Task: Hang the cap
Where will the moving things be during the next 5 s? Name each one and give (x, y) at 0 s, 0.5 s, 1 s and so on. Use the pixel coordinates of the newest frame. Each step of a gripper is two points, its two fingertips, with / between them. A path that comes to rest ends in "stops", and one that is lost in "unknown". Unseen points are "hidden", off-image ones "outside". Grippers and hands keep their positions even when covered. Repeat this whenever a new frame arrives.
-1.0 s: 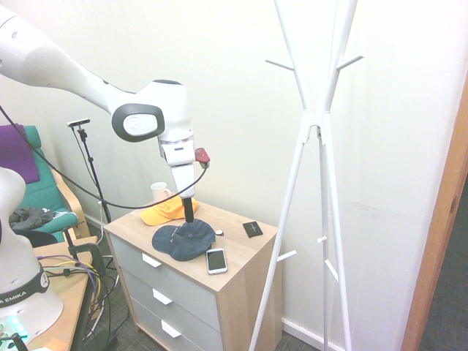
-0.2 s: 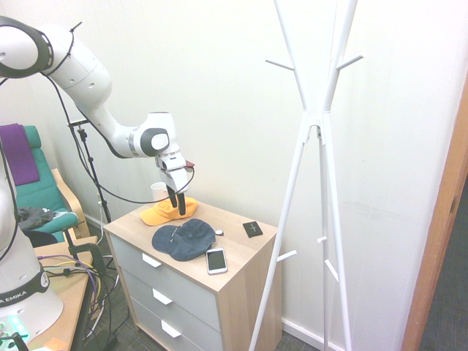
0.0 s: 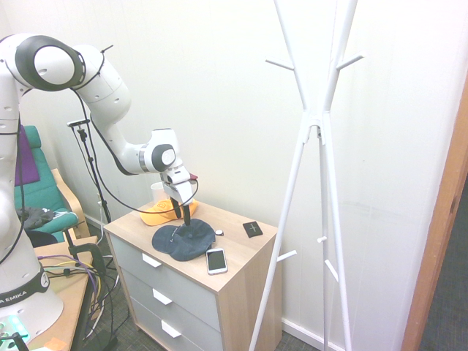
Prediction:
blue baseball cap: (184, 240) (184, 240) (184, 240) (184, 240) (184, 240) (195, 211) (209, 176) (225, 140) (241, 105) (257, 70) (268, 79)
gripper: (187, 221)/(179, 215) (184, 234)/(173, 230) (185, 235)/(174, 231) (180, 235)/(175, 232) (180, 235)/(178, 233) (183, 216)/(183, 216) (189, 166)/(189, 166) (216, 79)/(216, 79) outside (243, 7)/(243, 7) (232, 37)/(232, 37)

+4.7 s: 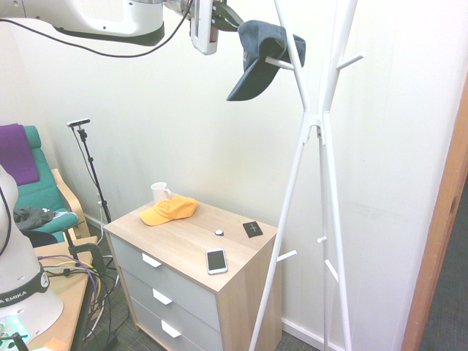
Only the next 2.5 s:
blue baseball cap: (264, 56) (271, 95) (273, 119) stops
gripper: (241, 27)/(241, 27) (230, 36)/(229, 38) (226, 29)/(224, 48) (211, 52)/(203, 67) (207, 70)/(198, 77) (203, 80)/(193, 82)

